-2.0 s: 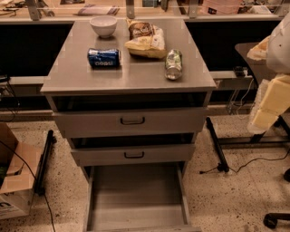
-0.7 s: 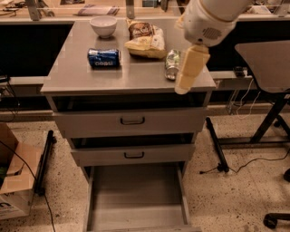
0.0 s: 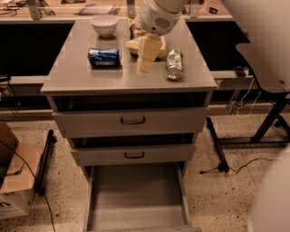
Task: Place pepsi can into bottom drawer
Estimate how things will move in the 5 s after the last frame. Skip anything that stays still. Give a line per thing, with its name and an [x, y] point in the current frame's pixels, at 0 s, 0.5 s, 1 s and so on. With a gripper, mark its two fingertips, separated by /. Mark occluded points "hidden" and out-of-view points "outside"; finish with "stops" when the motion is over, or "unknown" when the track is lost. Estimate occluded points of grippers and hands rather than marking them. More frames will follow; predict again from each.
blue pepsi can: [104, 58] [104, 58] [104, 58] [104, 58] [104, 58] [104, 58] [104, 58] [104, 58] [101, 59] [97, 61] [93, 62]
robot gripper with yellow fingers: [142, 75]/[135, 22] [129, 72]/[127, 23] [127, 72]/[126, 24] [115, 74]/[114, 27] [103, 75]/[103, 30] [97, 76]/[96, 33] [101, 77]/[100, 38] [105, 76]/[105, 45] [106, 75]/[105, 47] [106, 73]/[103, 48] [105, 71]/[100, 49]

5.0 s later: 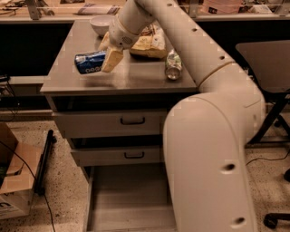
blue pepsi can: [93, 62] [97, 79] [100, 95] [107, 120] [115, 139] [118, 143] [127, 156] [136, 178] [143, 189] [141, 191] [138, 193]
robot gripper with yellow fingers: [105, 71]/[100, 49] [110, 87]/[103, 63] [116, 104]/[107, 78] [121, 131]/[115, 105] [126, 152]/[124, 126] [127, 156]/[127, 131] [132, 169]/[136, 146] [140, 191]/[145, 172] [145, 201]/[151, 184] [143, 203]/[150, 187] [140, 204]/[147, 190]

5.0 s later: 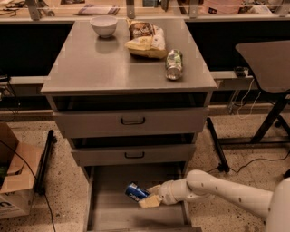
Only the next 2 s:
blue pepsi can: [138, 193] [134, 201] [132, 203] stops
robot gripper with yellow fingers: [140, 204]/[147, 190] [135, 210]/[143, 198] [134, 213]/[141, 201] stops

